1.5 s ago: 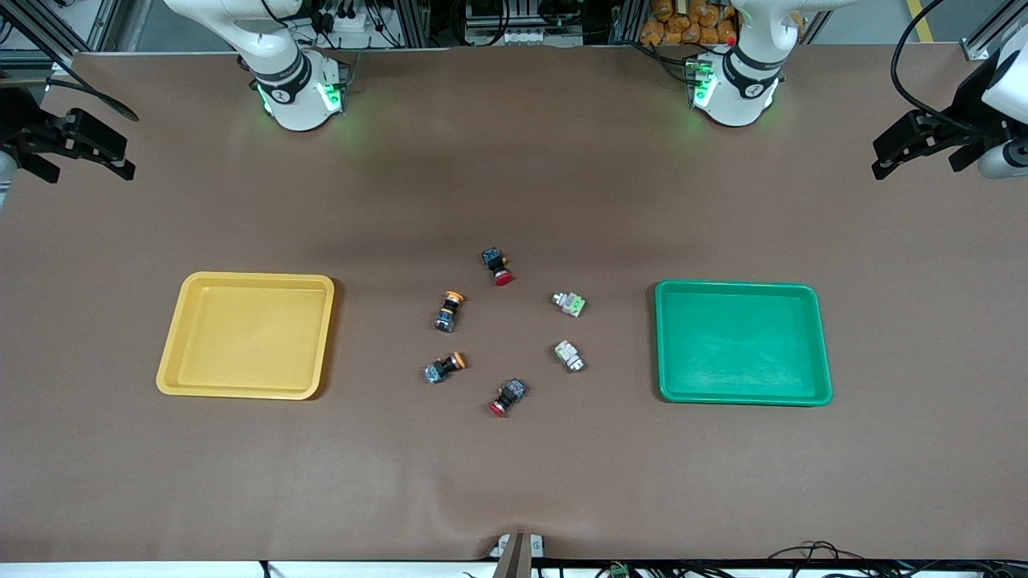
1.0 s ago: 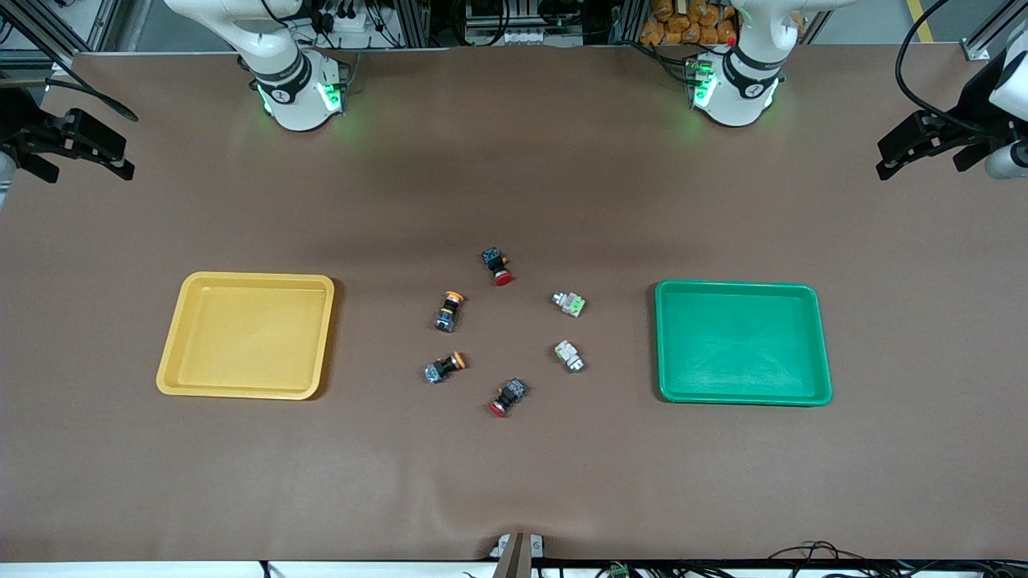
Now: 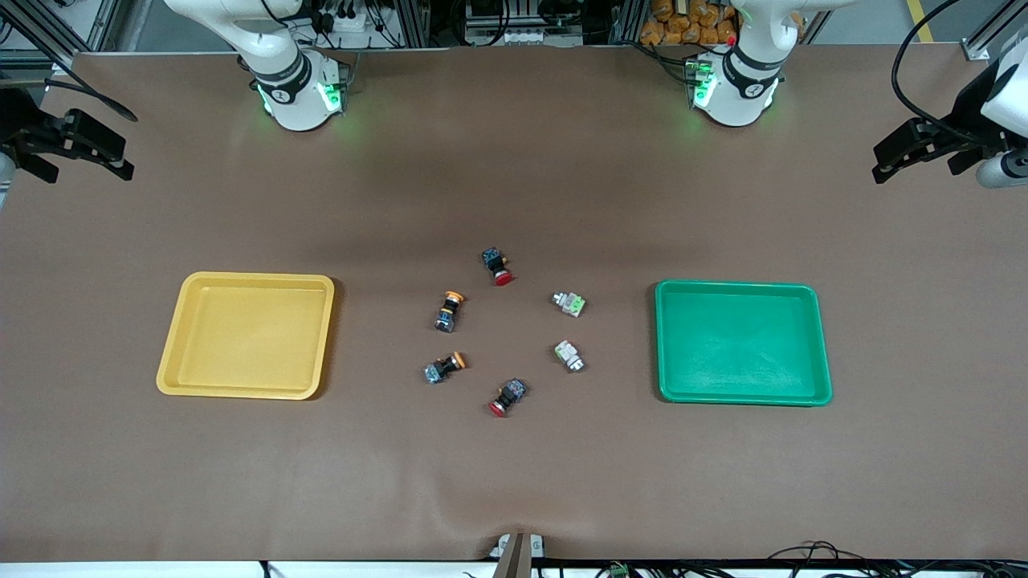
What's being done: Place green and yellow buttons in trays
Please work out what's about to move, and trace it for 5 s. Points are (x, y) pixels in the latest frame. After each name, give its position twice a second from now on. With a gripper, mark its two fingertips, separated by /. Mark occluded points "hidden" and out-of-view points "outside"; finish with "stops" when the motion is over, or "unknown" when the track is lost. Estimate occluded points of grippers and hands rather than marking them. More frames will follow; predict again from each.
robot's left gripper: (878, 180)/(948, 169) (875, 191)/(942, 179) (807, 241)/(868, 234) (704, 287)/(755, 273) (621, 315)/(663, 294) (581, 319)/(615, 291) (561, 317)/(589, 286) (557, 315)/(582, 283) (558, 312)/(583, 280) (569, 306)/(580, 293) (607, 317)/(619, 302)
robot's right gripper: (60, 177)/(129, 174) (60, 177)/(129, 174) (60, 177)/(129, 175) (60, 178)/(128, 176) (58, 178)/(127, 176) (56, 178)/(125, 176) (69, 195)/(135, 194) (110, 243)/(170, 242) (173, 274)/(228, 280) (254, 297)/(301, 309) (338, 308)/(383, 322)

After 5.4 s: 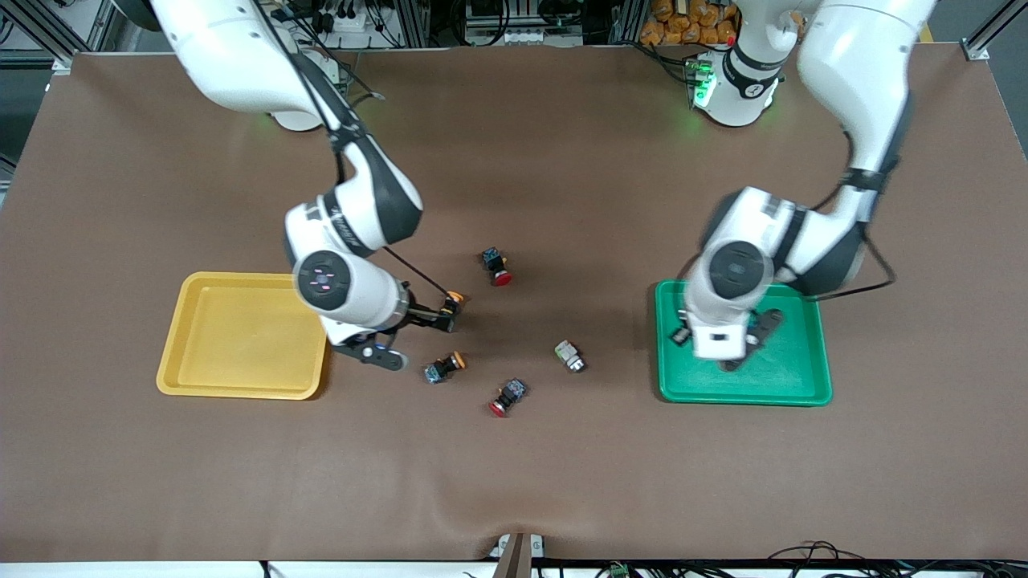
white button with green cap: (569, 355) (569, 355) (569, 355) (569, 355) (569, 355) (569, 355) hidden hidden hidden (665, 353) (687, 340)
black button with yellow cap: (450, 311) (450, 311) (422, 316) (360, 325) (288, 335) (226, 326) (218, 321) (223, 324) hidden hidden hidden
robot's left gripper: (690, 329)/(703, 314) (768, 330)/(783, 318) (783, 338)/(810, 319) (739, 346)/(776, 321) (636, 343)/(671, 316) (569, 355)/(597, 324) (556, 368)/(579, 339) (559, 359)/(569, 348) (596, 375)/(606, 362) (677, 346)/(690, 335) (741, 317)/(756, 310)
robot's right gripper: (396, 309)/(439, 322) (425, 313)/(465, 324) (437, 316)/(451, 320) (388, 319)/(403, 324) (278, 339)/(293, 344) (215, 332)/(229, 334) (210, 326)/(224, 327) (199, 327)/(233, 331) (216, 327)/(255, 336) (298, 320)/(335, 344) (365, 331)/(394, 363)

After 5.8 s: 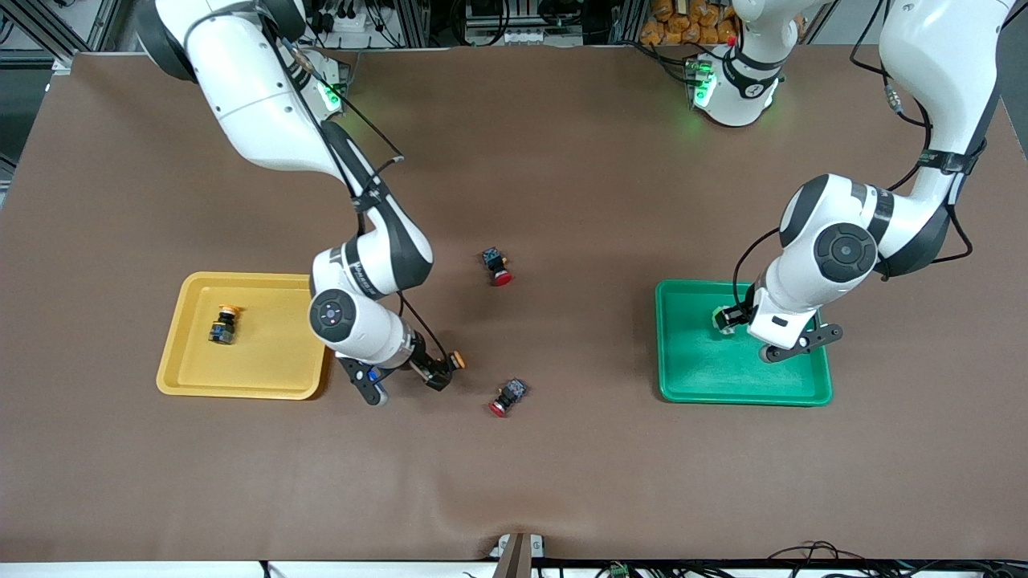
black button with yellow cap: (445, 368) (437, 366) (429, 365) (331, 359) (272, 346) (265, 338) stops
robot's left gripper: (729, 321)/(759, 310) (737, 332)/(782, 314) (777, 325)/(827, 301) (823, 294)/(882, 270) (861, 260)/(928, 243) (889, 227)/(957, 215) (895, 187)/(964, 176) (882, 180)/(950, 171) (872, 189)/(940, 181) (871, 198)/(938, 189) (866, 198)/(934, 190)
robot's right gripper: (418, 346)/(443, 378) (439, 357)/(453, 375) (428, 353)/(438, 366) (329, 348)/(341, 357) (268, 339)/(280, 343) (256, 330)/(269, 332) (231, 331)/(265, 336) (166, 352)/(214, 353) (61, 298)/(122, 297) (6, 204)/(73, 207) (47, 181)/(114, 184)

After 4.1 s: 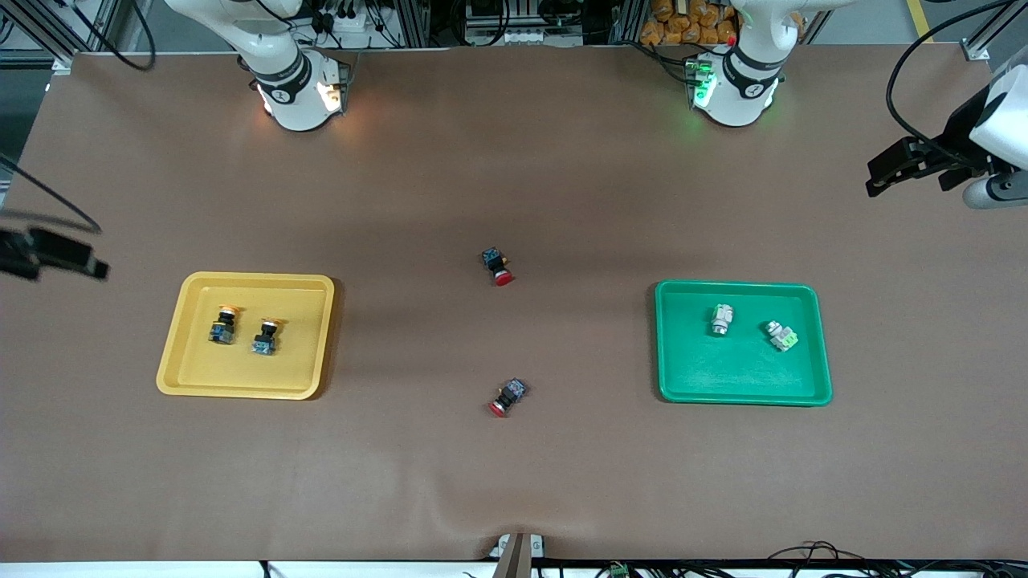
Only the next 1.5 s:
robot's right gripper: (40, 271)/(103, 270) (16, 195)/(83, 198) (47, 183)/(114, 185) (44, 187)/(109, 189)

